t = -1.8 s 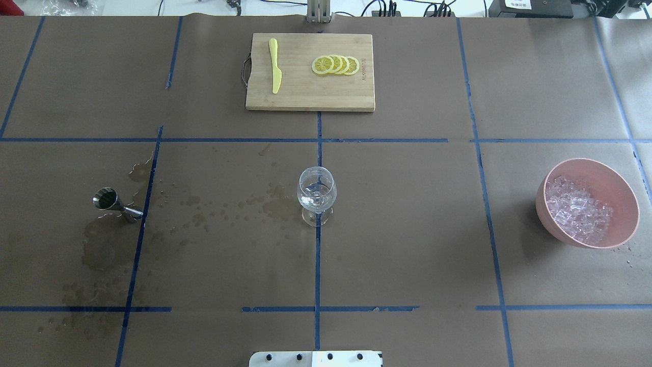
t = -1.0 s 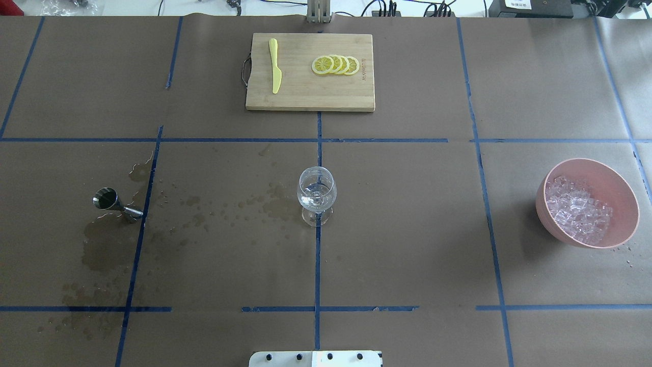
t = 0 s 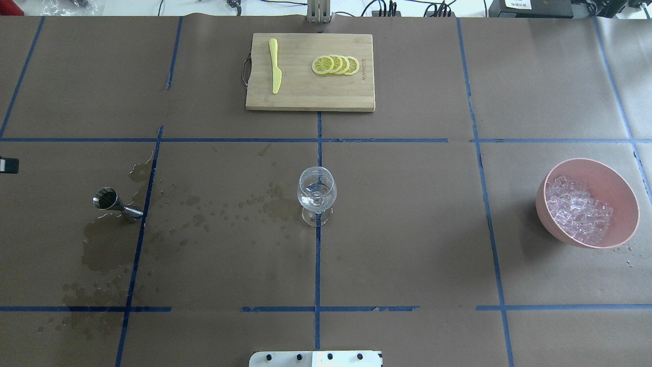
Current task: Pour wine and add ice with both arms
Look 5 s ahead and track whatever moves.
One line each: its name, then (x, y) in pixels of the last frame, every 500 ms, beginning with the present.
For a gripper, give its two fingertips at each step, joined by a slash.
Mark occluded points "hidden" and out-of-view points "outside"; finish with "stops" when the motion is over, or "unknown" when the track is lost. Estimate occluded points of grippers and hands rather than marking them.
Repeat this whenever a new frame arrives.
robot's left gripper: outside/(14, 165) (33, 207)/(79, 205) (72, 244)/(116, 237) (74, 233)/(117, 227) (86, 219)/(127, 214) (98, 217)/(138, 214) (105, 212)/(143, 208) (101, 207)/(139, 203) (103, 204)/(135, 200) (105, 203)/(135, 199) (108, 202)/(136, 199)

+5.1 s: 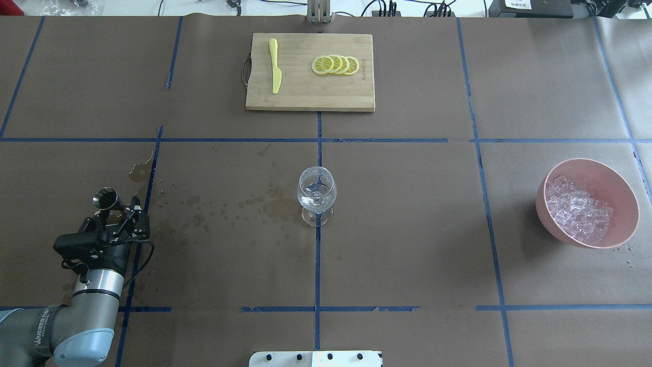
steel jigger: (116, 205) (117, 204) (118, 200) (119, 188) (131, 168) (155, 151) (183, 139) (211, 127) (228, 121) (242, 116) (255, 127)
robot's left gripper: (109, 202)/(136, 199) (119, 199)/(132, 198) (120, 196)/(129, 195) (122, 186)/(131, 184) (132, 163)/(142, 162) (160, 141)/(170, 140) (182, 133)/(193, 134) (216, 128)/(227, 131) (228, 116)/(239, 120) (239, 116)/(250, 121) (254, 123)/(264, 129)
robot's right gripper: outside outside outside outside outside outside (639, 97)/outside (607, 106)/outside (581, 129)/(623, 141) (575, 150)/(616, 163) (571, 163)/(613, 176)

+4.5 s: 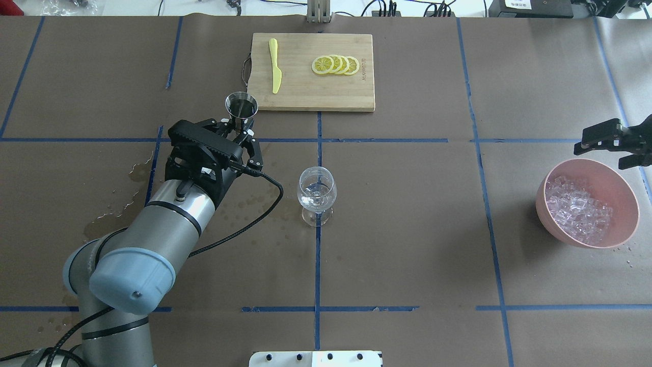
steel jigger: (242, 116) (256, 127) (270, 139) (283, 150) (282, 154) (280, 159) (279, 167) (278, 169) (275, 166) (273, 163) (272, 161)
robot's left gripper: (240, 116)/(250, 121) (255, 124)/(265, 130) (268, 140)/(277, 146) (277, 146)/(286, 152) (272, 142)/(280, 149) (271, 146)/(278, 154) (274, 155)/(280, 163) (275, 155)/(280, 163) (274, 150)/(277, 158) (271, 145)/(272, 153) (270, 144)/(271, 152)
robot's right gripper: (574, 151)/(616, 164) (571, 163)/(612, 176) (564, 167)/(604, 182) (562, 168)/(602, 183) stops

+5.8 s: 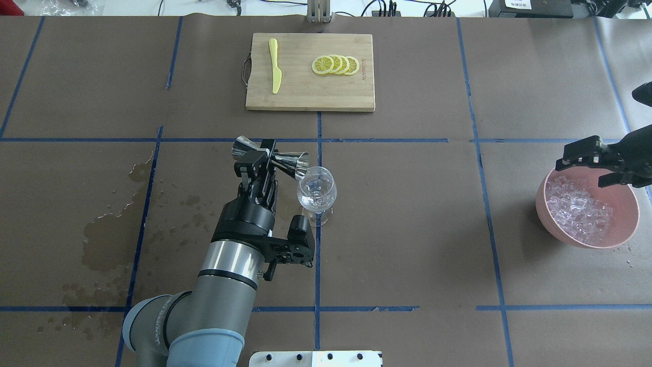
steel jigger: (273, 158) (267, 156) (217, 167) (161, 179) (112, 189) (98, 184) (89, 177) (81, 172) stops
robot's left gripper: (270, 141)/(273, 149) (263, 140)/(268, 148) (216, 149)/(222, 156) (152, 161)/(161, 167) (113, 173)/(124, 179) (106, 175)/(117, 180) (97, 168)/(108, 173) stops
robot's right gripper: (556, 168)/(596, 182) (556, 168)/(596, 182) (556, 168)/(596, 182) (558, 168)/(598, 182) (562, 167)/(602, 181) (569, 168)/(610, 181) (568, 179)/(610, 189) (563, 191)/(604, 200) (562, 198)/(604, 206) (562, 201)/(600, 209) (564, 202)/(592, 208)

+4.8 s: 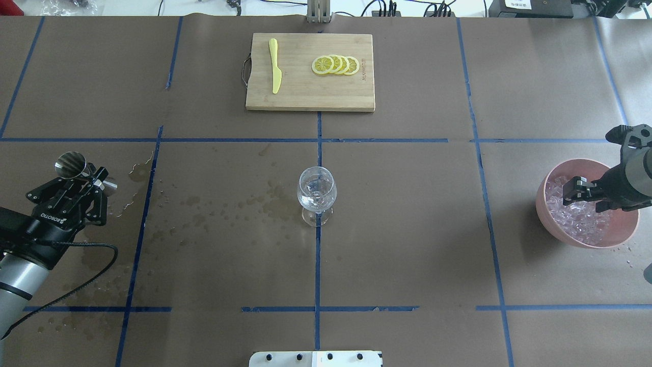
steel jigger: (84, 173) (84, 174) (85, 176) (90, 183) (95, 188) (102, 193) (109, 198) (110, 199) (111, 201) stops
clear ice cube: (577, 205) (578, 207) (577, 205) (577, 198) (575, 190) (573, 184) (571, 181) (570, 179) (569, 178) stops
robot's left gripper: (95, 166)/(105, 169) (95, 166)/(105, 169) (96, 168)/(106, 171) (100, 177)/(109, 180) (105, 185)/(113, 186) (108, 186)/(116, 187) (120, 192)/(128, 193) (119, 193)/(127, 195) (118, 194)/(127, 195) (113, 194)/(129, 197) (105, 197)/(137, 203)
robot's right gripper: (563, 202)/(595, 208) (567, 203)/(587, 207) (569, 203)/(581, 205) (569, 194)/(581, 197) (569, 185)/(581, 187) (565, 179)/(577, 182) (562, 176)/(574, 178) stops

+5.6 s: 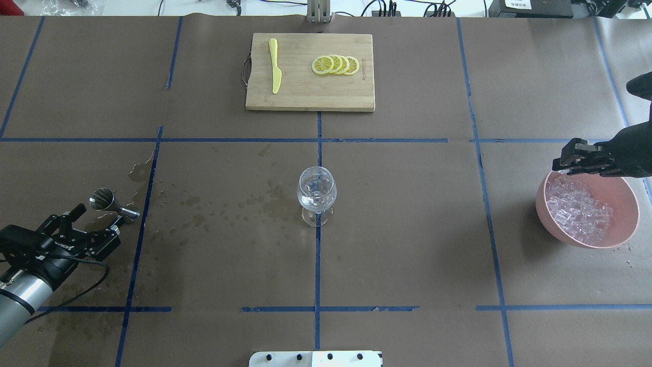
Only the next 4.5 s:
clear ice cube: (561, 171) (519, 152) (454, 137) (383, 130) (342, 145) (319, 174) (317, 181) (316, 183) (317, 191) (317, 191)
robot's left gripper: (87, 206)/(123, 217) (87, 218)/(121, 232) (75, 233)/(107, 250) (54, 239)/(86, 257) (27, 244)/(57, 265) (26, 257)/(53, 279) (27, 258)/(55, 280) (24, 257)/(54, 280) (24, 241)/(56, 265) (8, 173)/(44, 198)
robot's right gripper: (553, 167)/(565, 170) (516, 147)/(527, 153) (446, 131)/(457, 138) (375, 125)/(386, 133) (335, 139)/(347, 146) (312, 169)/(324, 175) (310, 177)/(322, 183) (309, 176)/(322, 182) (300, 161)/(340, 182) (317, 141)/(359, 165)

